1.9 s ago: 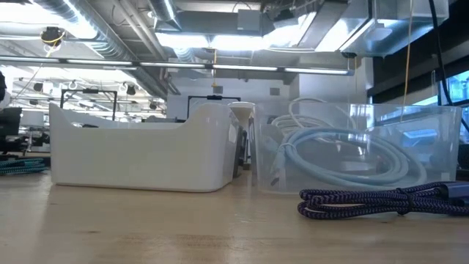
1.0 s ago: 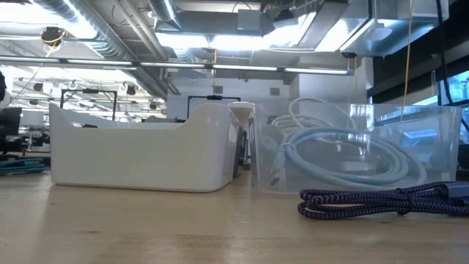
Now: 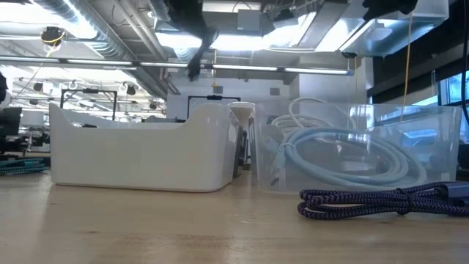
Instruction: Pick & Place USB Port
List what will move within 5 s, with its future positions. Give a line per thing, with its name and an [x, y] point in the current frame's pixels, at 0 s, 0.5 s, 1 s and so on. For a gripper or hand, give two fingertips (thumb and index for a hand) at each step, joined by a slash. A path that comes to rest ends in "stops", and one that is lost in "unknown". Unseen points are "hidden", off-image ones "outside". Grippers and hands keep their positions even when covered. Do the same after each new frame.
black bundled cable: [202, 50] [195, 109] hidden hidden hidden hidden hidden hidden hidden hidden hidden
robot's left gripper: [210, 44]/[211, 44] [202, 107]/[202, 108] [192, 159]/[192, 159] [203, 148]/[200, 150] [199, 51]/[199, 44] [154, 2]/outside [93, 92]/[98, 80] [18, 122]/[28, 120] outside outside outside
robot's right gripper: [364, 7]/[364, 19] [363, 7]/[363, 19] [363, 7]/[363, 20] [363, 7]/[363, 20] [371, 16]/[372, 27] [374, 19]/[375, 30] [371, 16]/[372, 27] [371, 16]/[372, 27] [371, 17]/[371, 28] stops

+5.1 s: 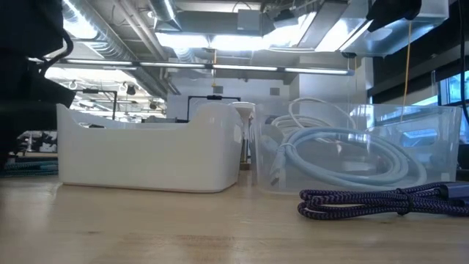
teal braided cable: [23, 168] [26, 137] [99, 73] [159, 32] [168, 85] [159, 130] hidden hidden hidden hidden hidden
robot's left gripper: outside [19, 141]/[20, 141] [141, 35]/[141, 35] [172, 31]/[172, 31] [166, 93]/[166, 93] [155, 149]/[154, 149] [160, 169]/[160, 169] [160, 153]/[150, 152] [190, 32]/[184, 15] outside outside
robot's right gripper: [368, 20]/[369, 31] [368, 20]/[369, 31] [368, 20]/[369, 31] [368, 20]/[369, 31] [368, 20]/[369, 31] [368, 20]/[369, 31] [368, 20]/[369, 31] [368, 20]/[370, 31] [408, 67]/[407, 80] outside outside

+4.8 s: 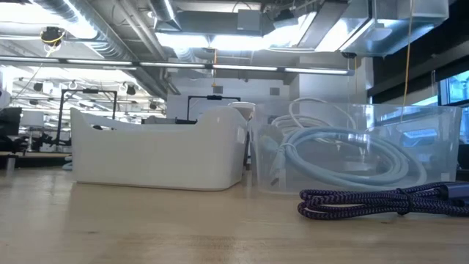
light blue coiled cable: [99, 163] [99, 163] [99, 163] [99, 163] [101, 163] [108, 140] [119, 103] hidden hidden hidden hidden
robot's left gripper: outside [170, 18]/[170, 16] [107, 100]/[109, 103] [108, 141]/[108, 143] [102, 165]/[102, 167] [101, 159]/[101, 159] [117, 107]/[117, 107] outside outside outside outside
robot's right gripper: outside outside outside [426, 65]/[426, 76] outside/[406, 14] outside/[406, 11] outside/[406, 11] outside/[398, 6] outside outside outside

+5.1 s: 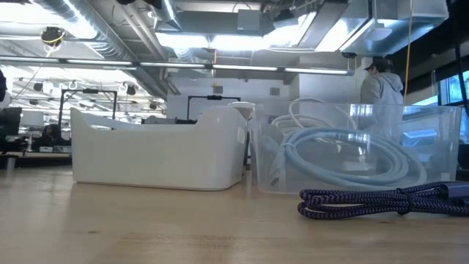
light blue coiled cable: hidden hidden hidden [352, 45] [342, 113] [347, 139] [355, 138] [362, 133] [361, 144] stops
clear plastic bin: [355, 149] [355, 149] [355, 149] [355, 149] [355, 149] [354, 149] [360, 150] [371, 151] stops
hand on the left: outside outside outside outside outside [102, 119]/[97, 120] [42, 153]/[37, 156] outside outside outside outside
robot's right gripper: outside outside outside [345, 53]/[345, 53] [344, 105]/[344, 104] [346, 125]/[346, 124] [352, 121]/[353, 114] [408, 87]/[406, 80] outside outside outside

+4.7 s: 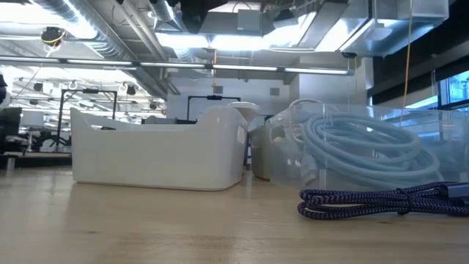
dark looped cable: hidden hidden hidden hidden hidden hidden hidden hidden hidden [221, 44] [213, 93]
robot's left gripper: outside outside outside outside outside outside outside outside outside [231, 47]/[231, 46] [222, 97]/[222, 97]
robot's right gripper: outside outside outside outside outside outside outside outside outside [353, 6]/[354, 7] [356, 13]/[357, 13]

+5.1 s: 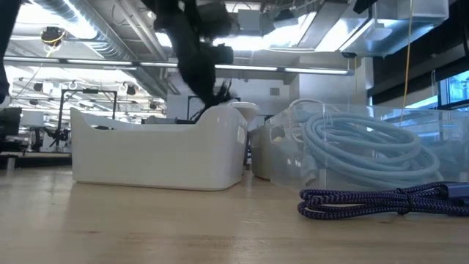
robot's left gripper: [216, 111]/[216, 111] [191, 156]/[190, 157] [197, 145]/[190, 149] [216, 38]/[213, 27] outside outside outside outside outside stops
robot's right gripper: [356, 13]/[357, 13] [356, 13]/[357, 13] [356, 13]/[357, 13] [365, 13]/[365, 14] outside [418, 63]/[395, 72] [403, 165]/[383, 162] [384, 167]/[368, 164] [401, 169]/[383, 168] [422, 178]/[373, 172] [405, 210]/[390, 204]

